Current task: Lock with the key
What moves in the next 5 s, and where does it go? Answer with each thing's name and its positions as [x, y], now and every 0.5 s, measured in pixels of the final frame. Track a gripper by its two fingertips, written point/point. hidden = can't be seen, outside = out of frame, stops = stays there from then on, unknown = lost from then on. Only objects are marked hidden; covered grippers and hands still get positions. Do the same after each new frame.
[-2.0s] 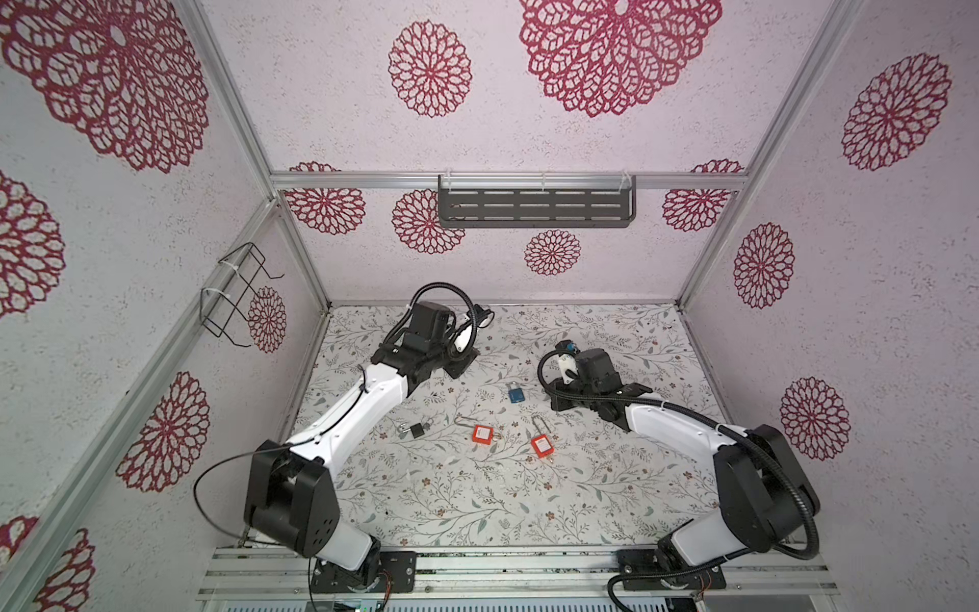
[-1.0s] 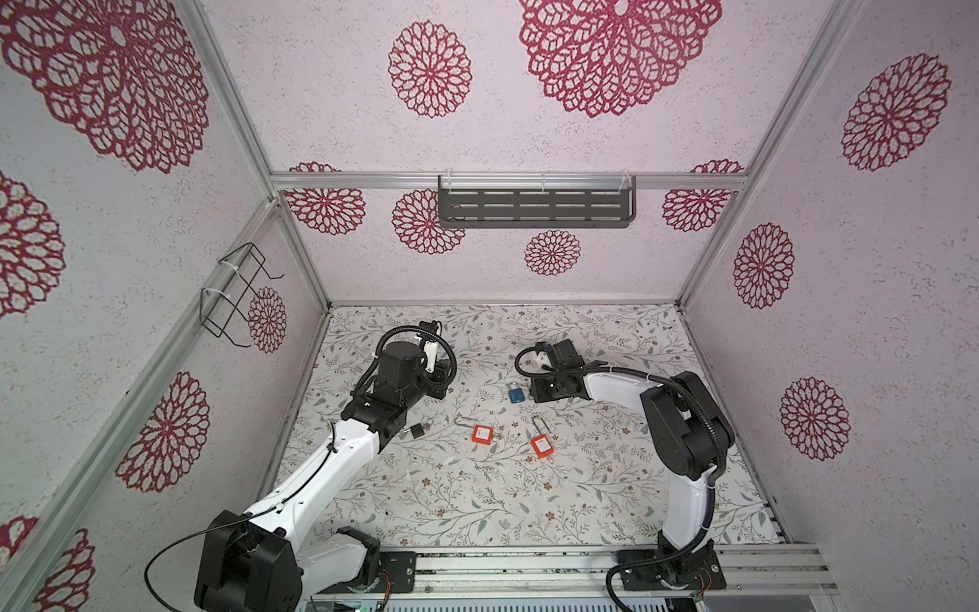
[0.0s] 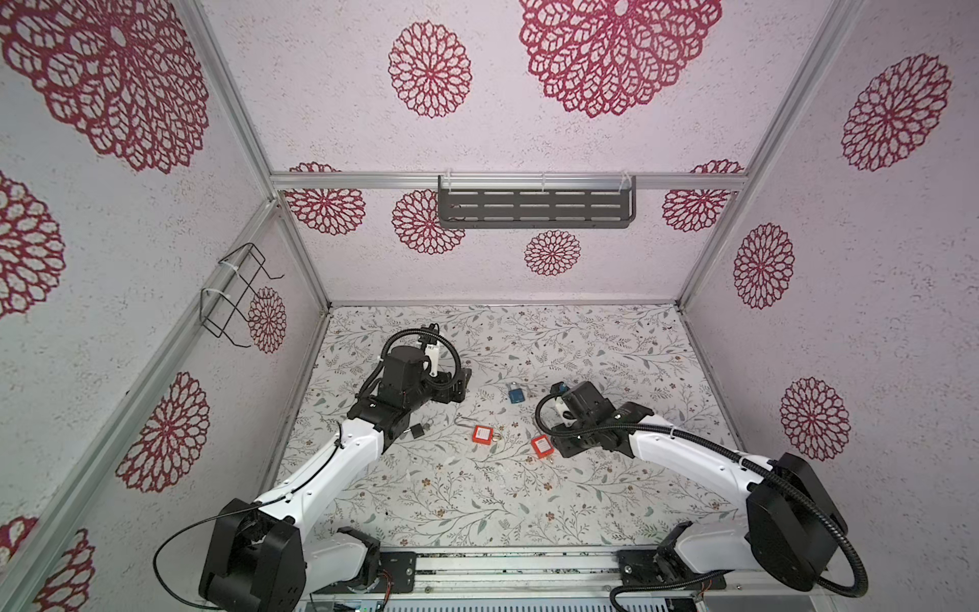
red padlock: [540, 442] [540, 442] hidden hidden hidden hidden hidden [538, 410] stops
robot's left gripper: [434, 365]/[469, 371] [432, 369]/[467, 372] [431, 371]/[466, 374] [431, 374]/[466, 376] [433, 375]/[468, 379] [446, 349]/[478, 367] [479, 356]/[494, 396] [501, 381]/[505, 408] [508, 388]/[509, 405] stops
robot's right gripper: [553, 442]/[568, 435] [541, 452]/[558, 443] [536, 451]/[556, 441] [534, 450]/[550, 441] [536, 451]/[548, 444] [533, 426]/[542, 414] [543, 427]/[548, 411] [540, 421]/[546, 404] stops

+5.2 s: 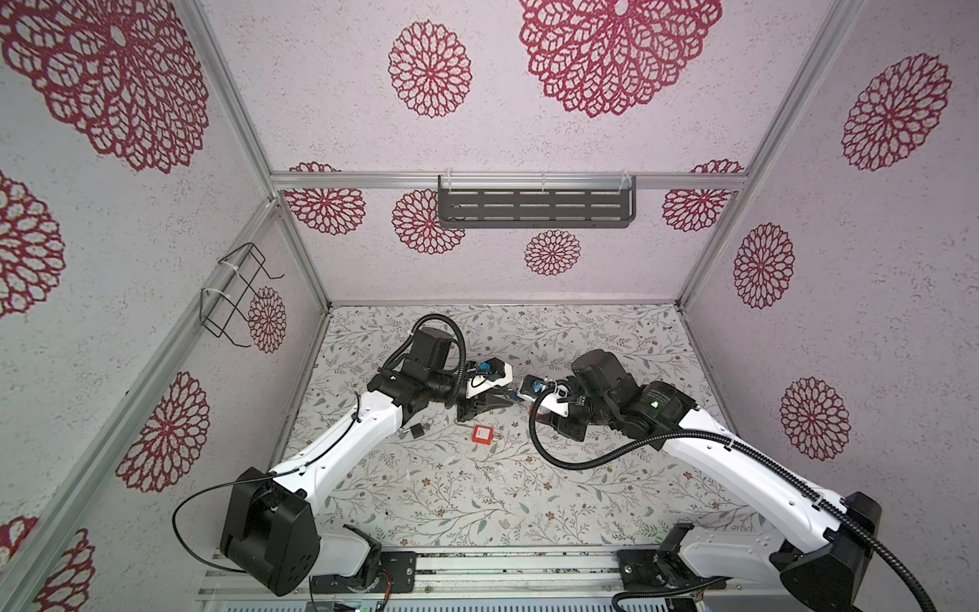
robot's right gripper: [538, 418]/[543, 401] [538, 417]/[543, 400] [539, 416]/[544, 399] [541, 416]/[546, 399] [543, 416]/[548, 396] [551, 423]/[561, 389] [554, 423]/[563, 393] [549, 420]/[554, 398] [546, 420]/[550, 404] [547, 420]/[548, 411] [547, 423]/[548, 414]

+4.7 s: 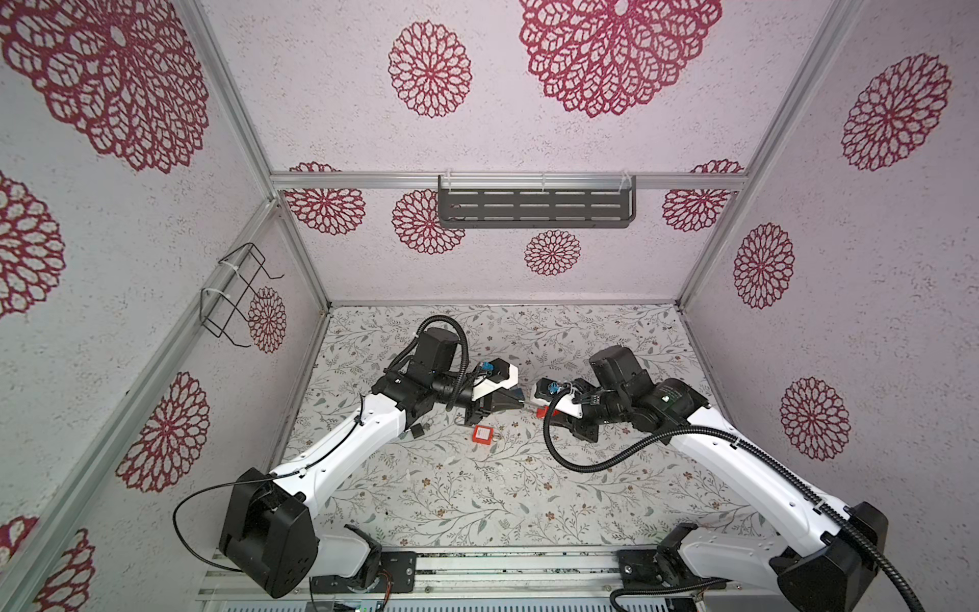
red padlock: [541, 410] [544, 412] [545, 413] [545, 412] [545, 410] [544, 405] [543, 397] stops
robot's left gripper: [523, 403]/[523, 405] [526, 405]/[526, 406] [529, 407]/[529, 408] [532, 405]/[532, 407] [533, 407]/[533, 408] [528, 402]/[528, 403] [523, 391]/[523, 393] stops
robot's right gripper: [547, 421]/[548, 412] [548, 424]/[549, 415] [548, 424]/[549, 416] [546, 420]/[547, 411] [546, 421]/[547, 412] [544, 415]/[546, 398] [547, 413]/[553, 383] [560, 411]/[569, 382] [555, 403]/[560, 381] [553, 398]/[554, 387] [551, 398]/[552, 388]

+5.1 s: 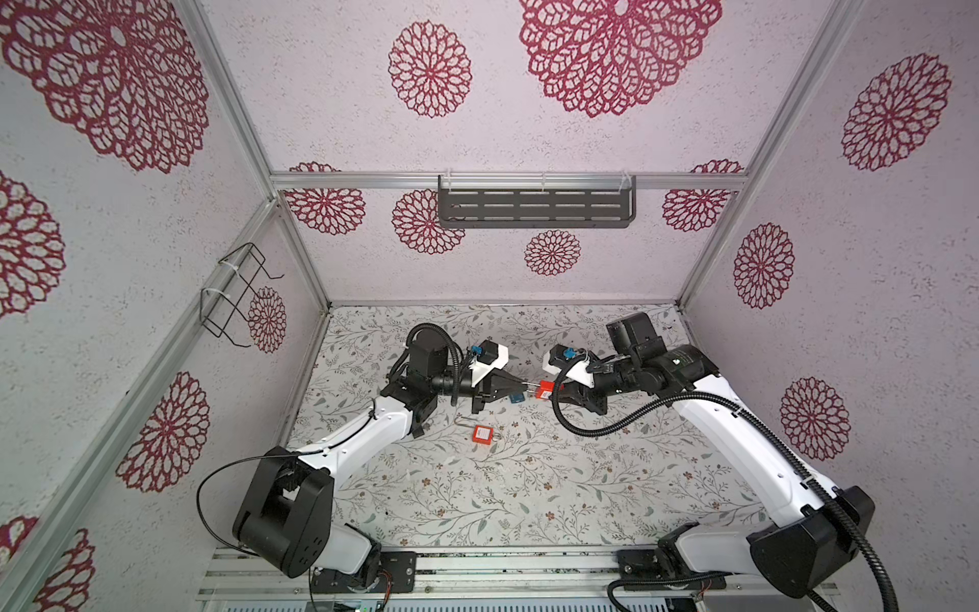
robot's right gripper: [551, 398]/[552, 388] [558, 403]/[563, 374] [573, 403]/[579, 382] [565, 403]/[568, 390] [566, 398]/[568, 390] [566, 396]/[567, 391] [567, 394]/[567, 391] [567, 396]/[567, 395] [567, 401]/[567, 400] stops

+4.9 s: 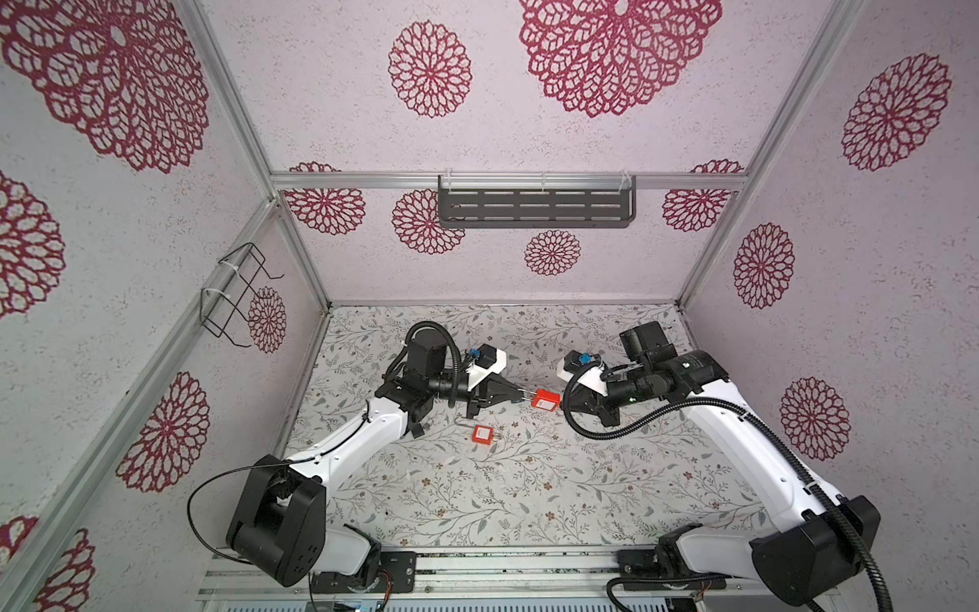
red padlock: [541, 399] [543, 395] [542, 395] [541, 398] [537, 397] [529, 390] [516, 394] [511, 407] [524, 420] [527, 432] [531, 437]
robot's left gripper: [521, 391]/[521, 393] [520, 390]/[520, 391] [521, 388]/[521, 390] [520, 390]/[520, 391] [516, 392]/[516, 393] [511, 386]/[511, 388] [501, 389]/[501, 391] [501, 397]/[501, 398] [522, 407]/[522, 408] [524, 421]/[524, 422] [529, 423]/[529, 426]
robot's right gripper: [563, 407]/[563, 406] [565, 403]/[565, 402] [566, 402]/[566, 401] [562, 409]/[562, 409] [569, 411]/[569, 410] [574, 415]/[574, 415] [571, 420]/[572, 419] [578, 415]/[578, 415] [584, 427]/[584, 427] stops

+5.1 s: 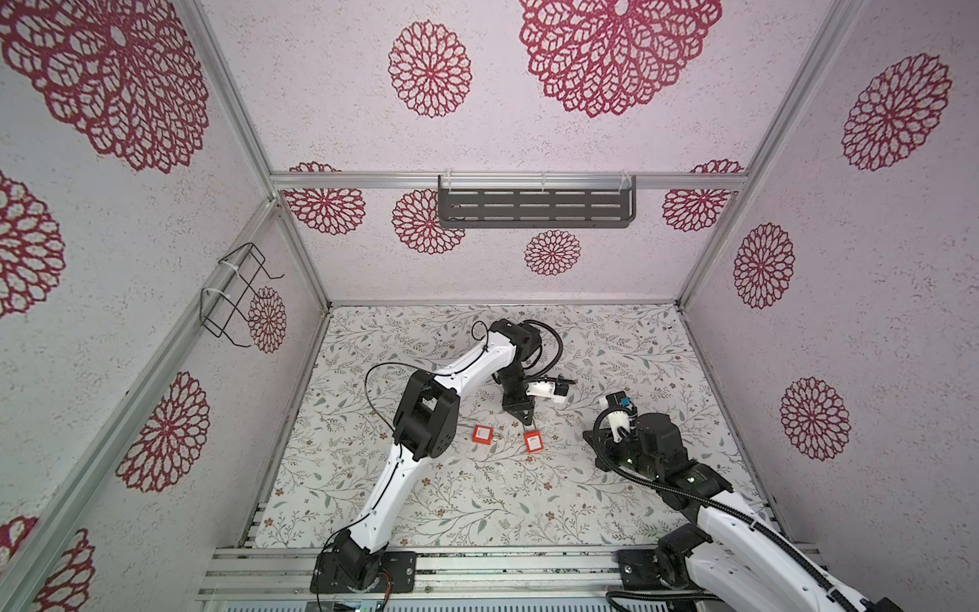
robot's left gripper: [529, 421]/[529, 425] [534, 412]/[534, 418] [533, 413]/[533, 418] [503, 371]/[508, 381] [461, 367]/[469, 375] [443, 362]/[458, 373] [425, 364]/[443, 372] [384, 375]/[404, 373] [388, 383]/[411, 380] stops
robot's right gripper: [584, 435]/[585, 435] [584, 438]/[584, 438] [582, 440]/[582, 440] [567, 443]/[568, 443] [551, 438]/[552, 438] [548, 441]/[556, 440] [547, 414]/[561, 408] [493, 428]/[502, 414] [481, 437]/[489, 420] [482, 447]/[489, 429] [483, 445]/[488, 432]

